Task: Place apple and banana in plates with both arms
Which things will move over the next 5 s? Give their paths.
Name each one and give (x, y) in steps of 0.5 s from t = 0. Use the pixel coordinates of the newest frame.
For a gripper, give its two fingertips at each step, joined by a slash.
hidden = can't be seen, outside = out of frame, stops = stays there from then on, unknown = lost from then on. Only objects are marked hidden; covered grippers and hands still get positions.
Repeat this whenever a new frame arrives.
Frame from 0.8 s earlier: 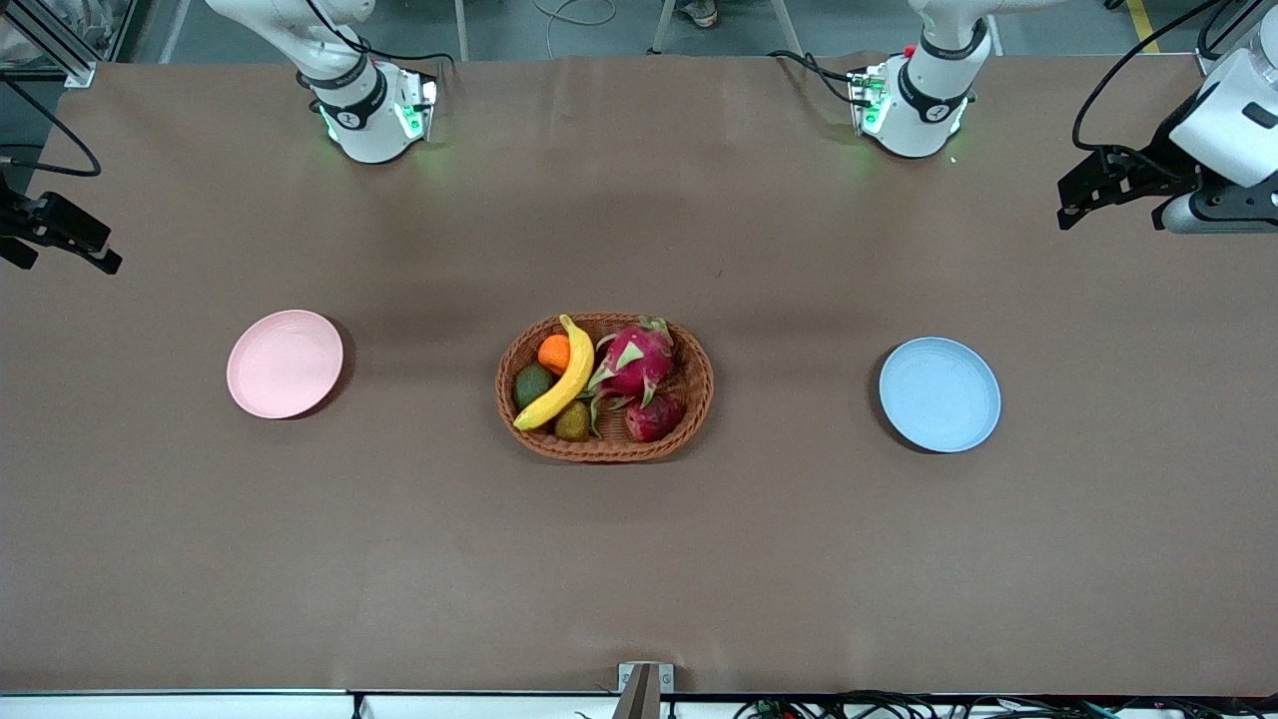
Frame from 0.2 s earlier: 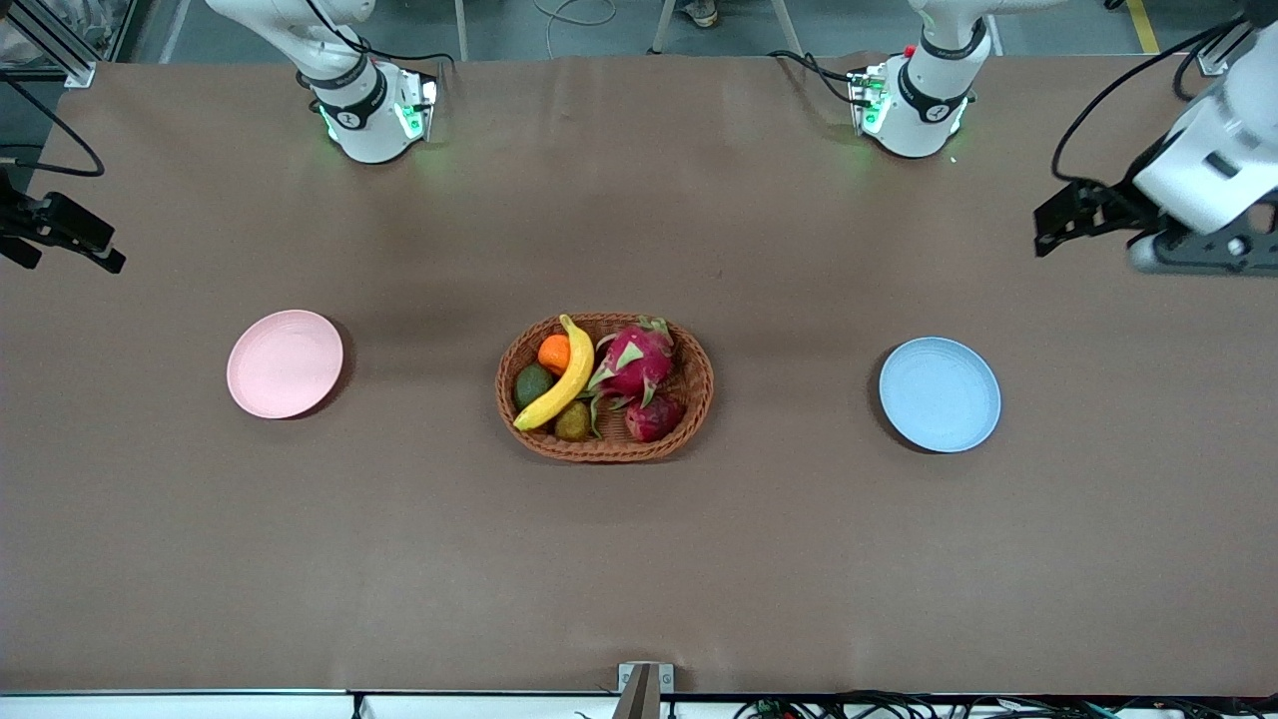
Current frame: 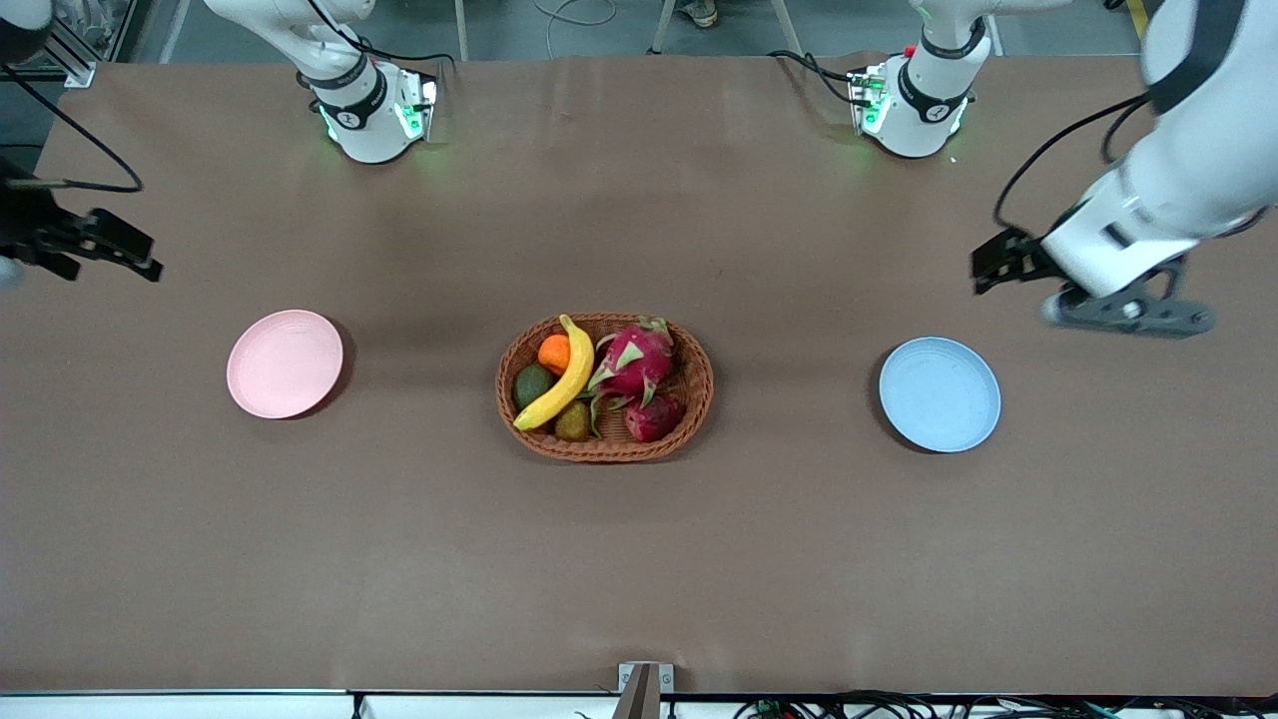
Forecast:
yellow banana: (563, 377) (563, 377) (563, 377) (563, 377) (563, 377) (563, 377) (564, 378) (566, 380) (567, 381) (550, 378) (505, 373)
red apple: (653, 417) (653, 417) (653, 417) (653, 417) (653, 417) (653, 417) (653, 417) (656, 424) (707, 438) (798, 441) (868, 422)
robot's left gripper: (984, 286)/(1064, 294) (821, 333)/(891, 328) (721, 375)/(782, 361) (651, 407)/(703, 388) (631, 419)/(676, 394) (631, 430)/(674, 405) (634, 431)/(675, 406) (631, 436)/(667, 413) (684, 459)/(724, 431) (808, 462)/(853, 441) (909, 443)/(952, 424)
robot's right gripper: (78, 273)/(155, 274) (280, 329)/(348, 334) (433, 345)/(486, 375) (515, 383)/(553, 417) (530, 381)/(563, 411) (534, 380)/(566, 408) (540, 381)/(568, 407) (544, 383)/(573, 409) (550, 379)/(580, 405) stops

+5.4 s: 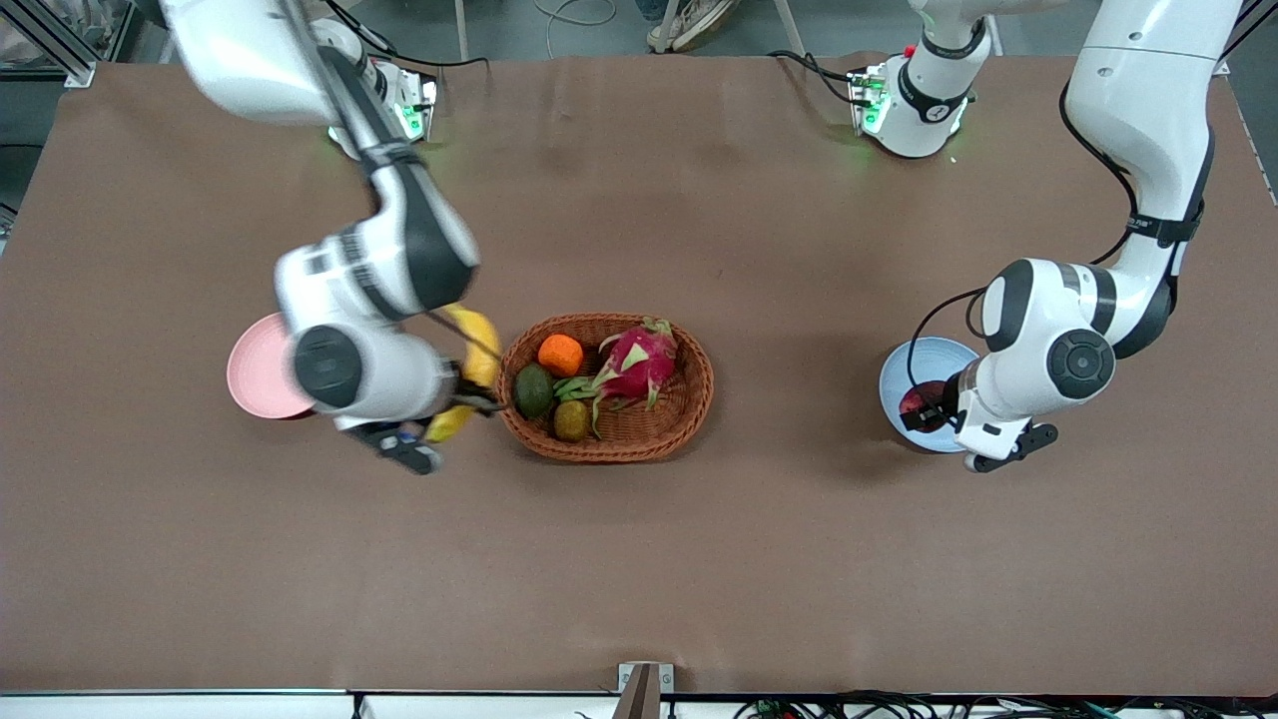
yellow banana: (467, 369) (361, 362) (265, 355) (281, 350) (286, 358) stops
robot's left gripper: (912, 419)/(953, 400) (911, 411)/(951, 392) (925, 412)/(973, 390) (982, 397)/(1043, 379) (1055, 343)/(1134, 332) (1071, 263)/(1160, 260) (1069, 229)/(1158, 226) (1063, 215)/(1150, 214) (1043, 212)/(1129, 214) stops
robot's right gripper: (459, 382)/(481, 392) (297, 385)/(320, 390) (260, 358)/(281, 360) (284, 351)/(304, 352) (283, 361)/(303, 362) (265, 362)/(307, 363) (99, 363)/(171, 365) (1, 351)/(86, 355) (15, 300)/(97, 304) (18, 274)/(100, 278) (23, 276)/(104, 280)

